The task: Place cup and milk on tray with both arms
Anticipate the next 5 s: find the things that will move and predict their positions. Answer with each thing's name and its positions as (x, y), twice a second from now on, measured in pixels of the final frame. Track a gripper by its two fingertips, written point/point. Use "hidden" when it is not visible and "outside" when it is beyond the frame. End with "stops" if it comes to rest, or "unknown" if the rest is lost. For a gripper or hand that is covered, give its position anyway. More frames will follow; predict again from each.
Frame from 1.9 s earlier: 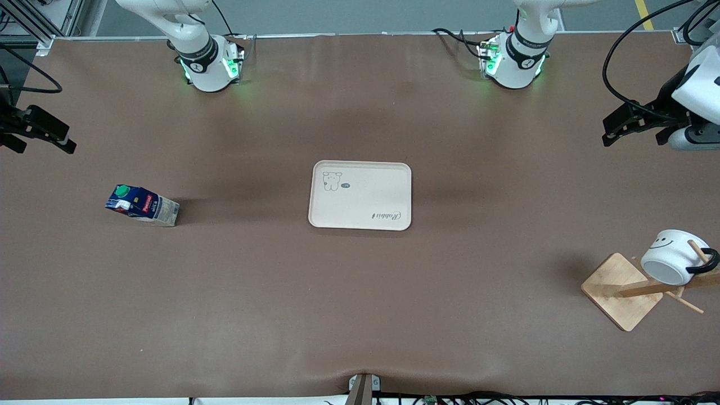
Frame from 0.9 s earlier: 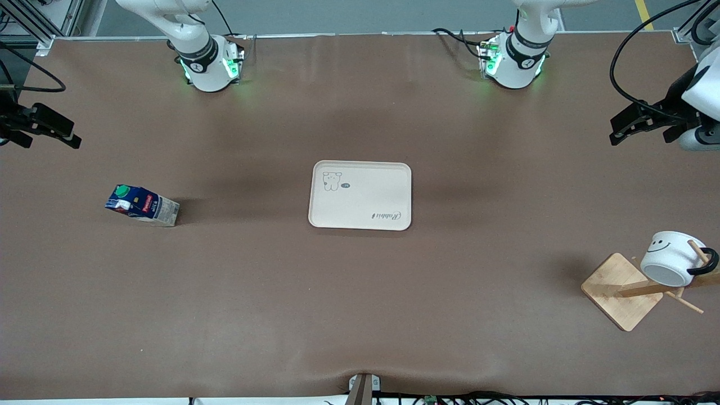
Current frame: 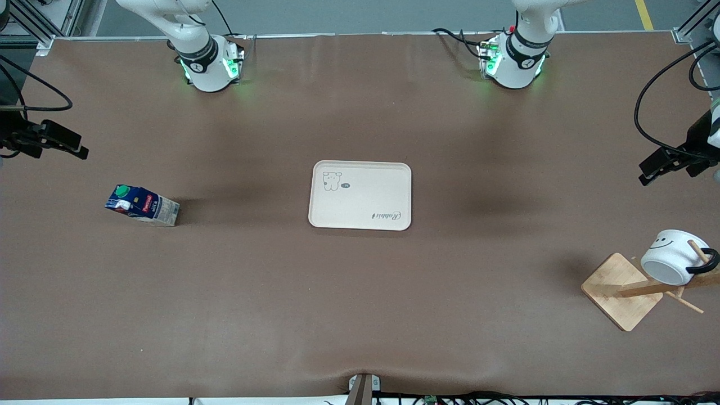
white smiley cup: (675, 258) (674, 259) (674, 259) (674, 259) (674, 259) (674, 259) (674, 260) (674, 258) (670, 247) (657, 227) (611, 221)
robot's left gripper: (643, 182)/(686, 174) (666, 183)/(708, 180) (676, 193)/(712, 198) (667, 219)/(697, 231) (667, 231)/(690, 242) (664, 240)/(681, 248) (665, 246)/(671, 249) (664, 249)/(666, 250) (658, 237)/(661, 238) (652, 212)/(655, 213) (599, 206)/(601, 206)
robot's right gripper: (42, 154)/(85, 155) (50, 163)/(92, 164) (60, 169)/(102, 169) (73, 177)/(112, 177) (83, 180)/(119, 182) (87, 185)/(122, 188) (88, 185)/(122, 188) (88, 192)/(122, 196) (87, 198)/(121, 205) (104, 188)/(135, 197) (111, 189)/(141, 197)

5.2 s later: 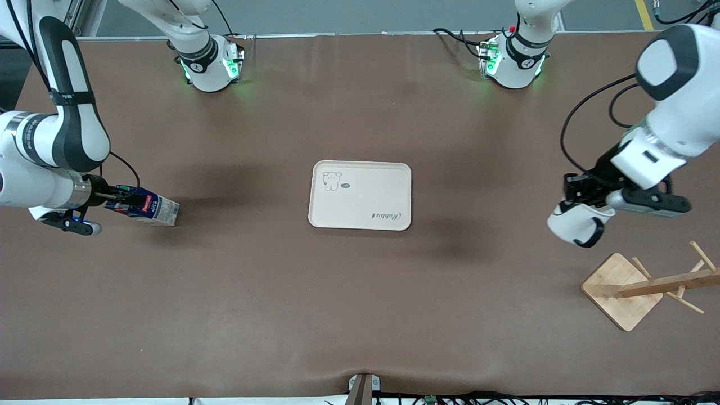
blue milk carton: (144, 206) (139, 209) (134, 212) (128, 215) (130, 214) (157, 205) (215, 198) (259, 194) (302, 190) (323, 186) (325, 183)
white smiley cup: (578, 223) (517, 208) (457, 193) (396, 178) stops
robot's left gripper: (563, 209)/(566, 209) (480, 207)/(483, 207) (406, 190)/(409, 190) (378, 179)/(381, 179) (377, 177)/(379, 177) (377, 178)/(380, 177) (375, 181)/(387, 178) (371, 189)/(385, 185) (388, 202)/(421, 191) (465, 213)/(502, 203) (518, 215)/(559, 204)
robot's right gripper: (113, 190)/(142, 198) (115, 195)/(139, 202) (117, 198)/(135, 204) (103, 203)/(123, 207) (102, 204)/(123, 207) (129, 196)/(152, 197) (192, 186)/(213, 188) (253, 172)/(274, 176) (294, 180)/(315, 184) (307, 174)/(326, 178) (306, 168)/(331, 173)

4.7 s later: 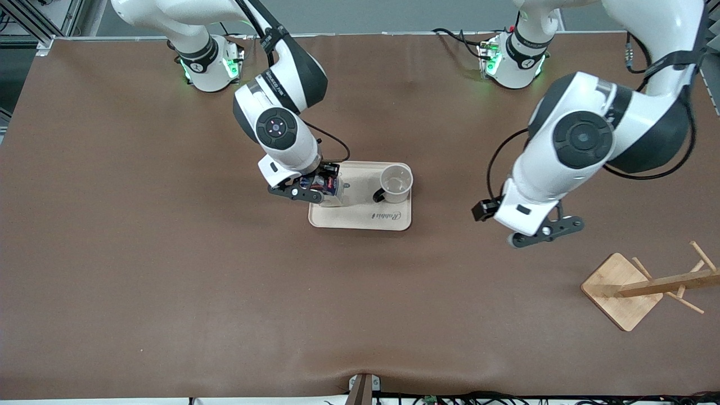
robot's left gripper: (485, 216)/(523, 204) (548, 211)/(592, 202) (571, 182)/(621, 173) (613, 157)/(666, 152) (613, 131)/(665, 127) (613, 132)/(662, 127) (611, 133)/(659, 129) (601, 143)/(649, 140) (605, 147)/(653, 143) stops
robot's right gripper: (308, 172)/(327, 175) (302, 167)/(333, 173) (301, 169)/(333, 176) (276, 153)/(311, 164) (209, 171)/(246, 183) (117, 180)/(157, 186) (87, 186)/(127, 186) (80, 189)/(120, 187) (46, 159)/(91, 158) (36, 152)/(82, 152) (33, 156)/(79, 156)

